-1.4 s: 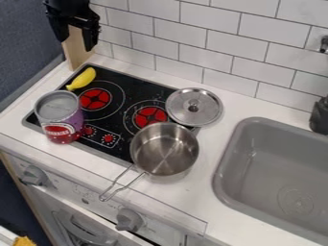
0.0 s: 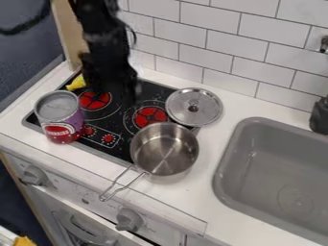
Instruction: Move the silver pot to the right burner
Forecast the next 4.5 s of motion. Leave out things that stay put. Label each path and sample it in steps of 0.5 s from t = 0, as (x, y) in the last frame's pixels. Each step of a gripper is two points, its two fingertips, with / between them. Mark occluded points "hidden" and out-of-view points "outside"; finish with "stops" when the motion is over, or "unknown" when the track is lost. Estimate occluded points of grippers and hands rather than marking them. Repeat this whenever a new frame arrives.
silver pot: (162, 154) (162, 154) (162, 154) (158, 152) (150, 130) (139, 89) (128, 67) (121, 70) (118, 76) (115, 82)
black robot gripper: (95, 96)/(129, 106) (115, 131)/(141, 146) (125, 154)/(140, 159) (131, 144)/(140, 148) (130, 122)/(135, 124) (117, 91)/(122, 92) (105, 74)/(110, 74) (97, 76)/(106, 76) (91, 85)/(106, 83) (86, 91)/(107, 89)

